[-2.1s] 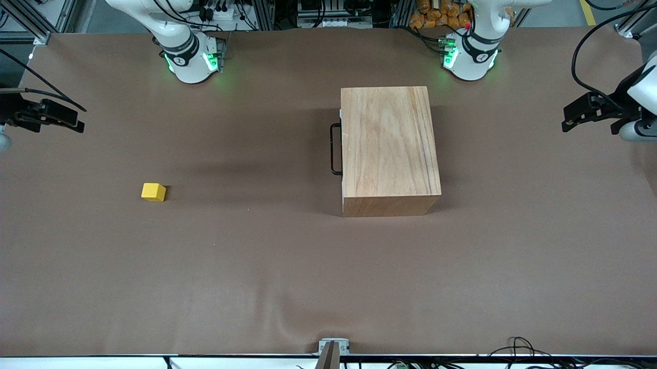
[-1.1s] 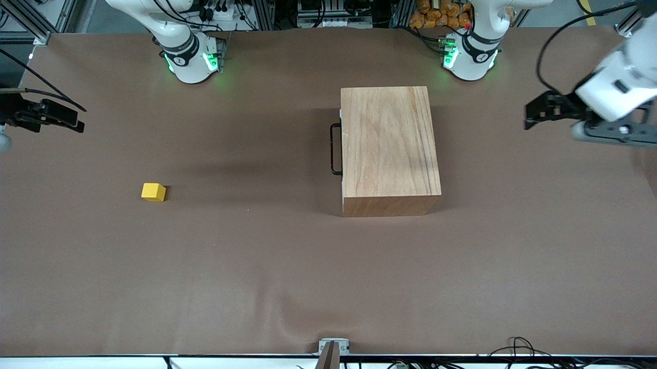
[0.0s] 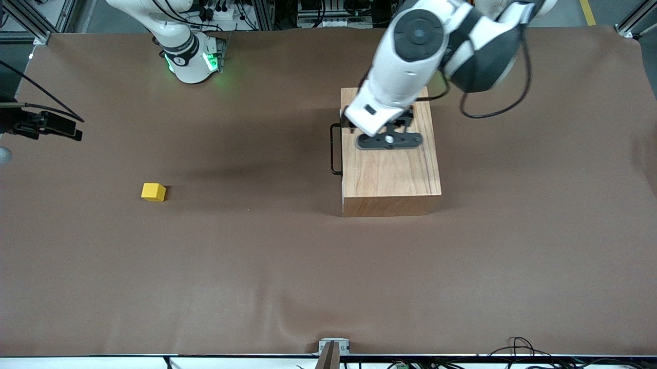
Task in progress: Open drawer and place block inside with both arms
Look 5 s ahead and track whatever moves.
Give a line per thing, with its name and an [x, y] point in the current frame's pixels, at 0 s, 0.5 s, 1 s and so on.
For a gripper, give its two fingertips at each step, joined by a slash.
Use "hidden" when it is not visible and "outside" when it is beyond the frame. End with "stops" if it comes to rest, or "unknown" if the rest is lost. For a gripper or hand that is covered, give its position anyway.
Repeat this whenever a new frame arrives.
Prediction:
wooden drawer with black handle: [381, 149] [381, 149] [381, 149] [381, 149] [381, 149] [381, 149] [374, 149] [367, 149] [360, 149] [350, 149] [342, 149]
robot's left gripper: [351, 129]/[388, 128] [299, 127]/[332, 122] [298, 135]/[327, 131] [303, 143]/[331, 139] [307, 146]/[334, 142] [304, 152]/[331, 149] [294, 154]/[322, 152] [288, 156]/[317, 154] [278, 155]/[307, 155] [269, 151]/[298, 153] [264, 150]/[292, 153]
robot's right gripper: [40, 135]/[79, 137] [34, 139]/[75, 140] [34, 144]/[75, 146] [40, 155]/[80, 157] [64, 178]/[100, 180] [81, 191]/[108, 196] [102, 200]/[128, 205] [123, 187]/[149, 191] [132, 191]/[158, 191] [142, 188]/[167, 188] [148, 189]/[163, 189]

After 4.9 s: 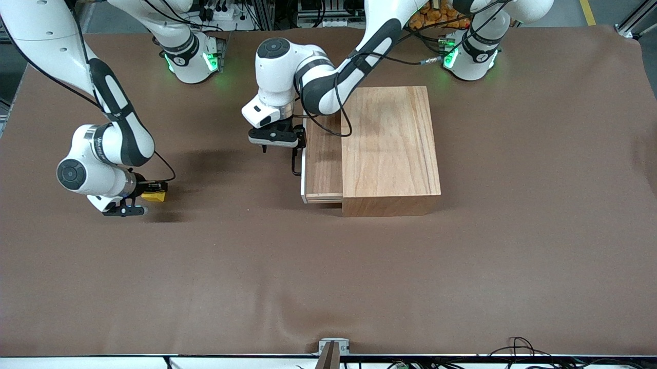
yellow block: [154, 192] [143, 198] [116, 195] [126, 191] [161, 183] [213, 170] [266, 158] [304, 153] [316, 156] stops
robot's left gripper: [264, 150]/[293, 153] [257, 146]/[286, 150] [247, 140]/[277, 146] [250, 137]/[283, 141] [298, 150]/[335, 154] [355, 167]/[393, 172] [425, 173]/[467, 180] [503, 154]/[548, 160] [531, 104]/[575, 107] [541, 120]/[586, 123] [541, 126]/[585, 129]
robot's right gripper: [146, 189]/[164, 188] [137, 194]/[152, 193] [109, 191]/[126, 190] [118, 188]/[136, 186] [152, 178]/[171, 176] [207, 161]/[226, 162] [259, 151]/[278, 150] [295, 152]/[313, 150] [307, 154]/[324, 152] [308, 155]/[328, 152] [294, 159]/[325, 156]

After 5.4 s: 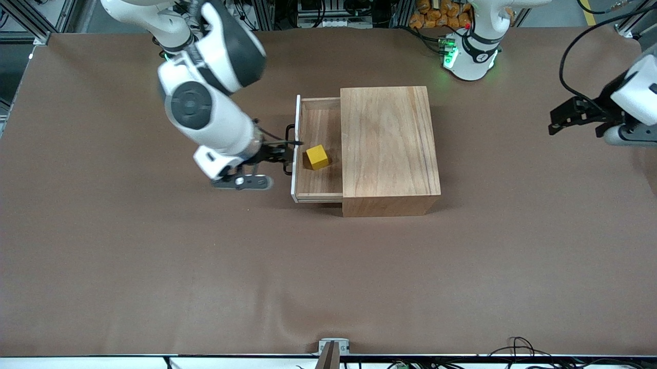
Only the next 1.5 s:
robot's left gripper: [551, 131]/[595, 133] [570, 134]/[615, 135] stops
robot's right gripper: [252, 161]/[285, 162] [147, 176]/[182, 175] [60, 142]/[99, 141] [43, 129]/[84, 127]

